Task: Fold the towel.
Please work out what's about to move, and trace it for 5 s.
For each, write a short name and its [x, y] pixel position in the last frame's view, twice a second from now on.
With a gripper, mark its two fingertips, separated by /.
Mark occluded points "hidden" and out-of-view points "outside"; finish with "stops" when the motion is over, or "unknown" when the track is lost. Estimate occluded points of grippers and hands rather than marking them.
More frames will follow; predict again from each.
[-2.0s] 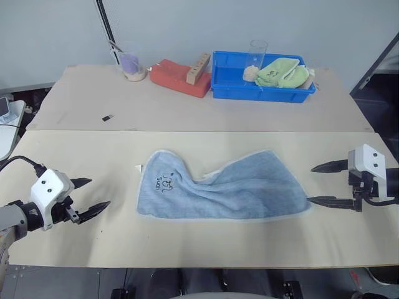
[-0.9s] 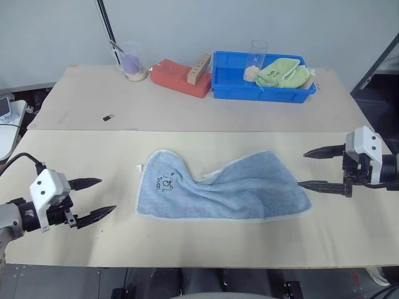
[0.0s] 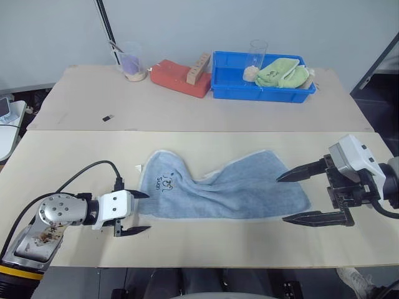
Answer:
light blue towel: [223, 190] [223, 190] [224, 189] [223, 188] [220, 179] [217, 169] [214, 173] [211, 176] [211, 173] stops
left gripper: [150, 197]/[152, 227] [152, 215]/[153, 218] [155, 213]/[156, 216] [150, 212]/[151, 214] [141, 185]/[141, 187] [137, 160]/[137, 162] [131, 176]/[131, 178] [125, 192]/[125, 194] [128, 158]/[132, 166] [134, 138]/[143, 153] [172, 145]/[178, 172]
right gripper: [276, 180]/[282, 219] [281, 179]/[286, 219] [297, 193]/[302, 221] [300, 200]/[302, 211] [311, 184]/[312, 187] [312, 160]/[312, 162] [309, 177]/[309, 179] [306, 194]/[305, 196] [301, 167]/[296, 174] [301, 149]/[291, 164] [307, 162]/[288, 172]

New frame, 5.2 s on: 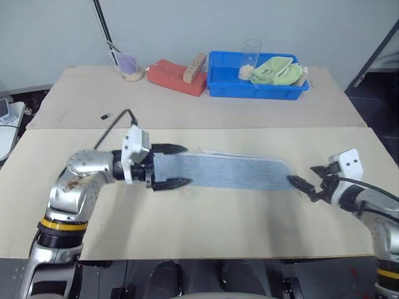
light blue towel: [209, 170] [209, 170] [232, 169] [232, 169] [220, 169] [219, 170] [220, 170] [222, 170] [229, 168] [248, 164] [255, 168]
left gripper: [188, 149]/[193, 181] [199, 169]/[197, 207] [198, 169]/[196, 208] [192, 165]/[193, 201] [182, 164]/[188, 195] [144, 170]/[162, 185] [154, 173]/[167, 178] [174, 173]/[178, 171] [185, 159]/[187, 160] [246, 152]/[248, 154] [271, 156]/[278, 169]
right gripper: [310, 168]/[287, 176] [292, 172]/[282, 174] [305, 164]/[303, 164] [277, 157]/[274, 157] [243, 157]/[240, 157] [236, 149]/[225, 166] [233, 144]/[223, 169] [233, 142]/[227, 171] [256, 147]/[249, 175] [300, 160]/[288, 188] [311, 160]/[293, 186]

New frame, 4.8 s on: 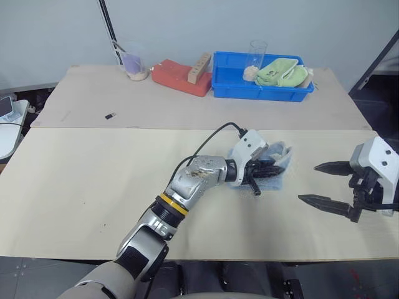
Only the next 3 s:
light blue towel: [257, 167] [253, 171] [256, 171] [255, 170] [258, 163] [267, 151] [271, 146]
left gripper: [280, 165]/[284, 169] [259, 141]/[269, 169] [207, 155]/[208, 191] [197, 159]/[197, 200] [185, 154]/[190, 192] [169, 148]/[179, 180] [139, 150]/[155, 176]
right gripper: [314, 168]/[297, 196] [306, 148]/[286, 170] [286, 153]/[267, 165] [266, 161]/[259, 162] [277, 149]/[268, 150] [305, 131]/[285, 133] [313, 129]/[291, 144]

